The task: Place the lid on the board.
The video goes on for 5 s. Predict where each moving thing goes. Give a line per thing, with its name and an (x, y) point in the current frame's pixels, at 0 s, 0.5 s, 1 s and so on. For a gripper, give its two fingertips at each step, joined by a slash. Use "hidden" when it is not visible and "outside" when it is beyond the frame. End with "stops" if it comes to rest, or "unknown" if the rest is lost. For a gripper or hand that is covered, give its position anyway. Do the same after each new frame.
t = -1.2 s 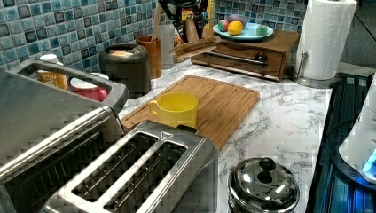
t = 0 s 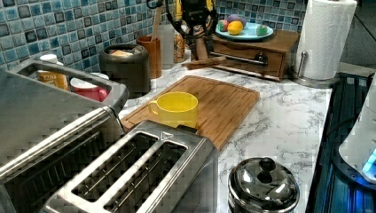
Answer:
round wooden lid with peg handle: (203, 58) (224, 69) (227, 76) (220, 82) stops
black robot gripper: (196, 57)/(210, 55) (217, 68)/(230, 66) (222, 76)/(233, 75) (204, 67)/(230, 65) (200, 66)/(230, 64) (201, 66)/(230, 65) (202, 68)/(231, 67) (203, 70)/(231, 68) stops

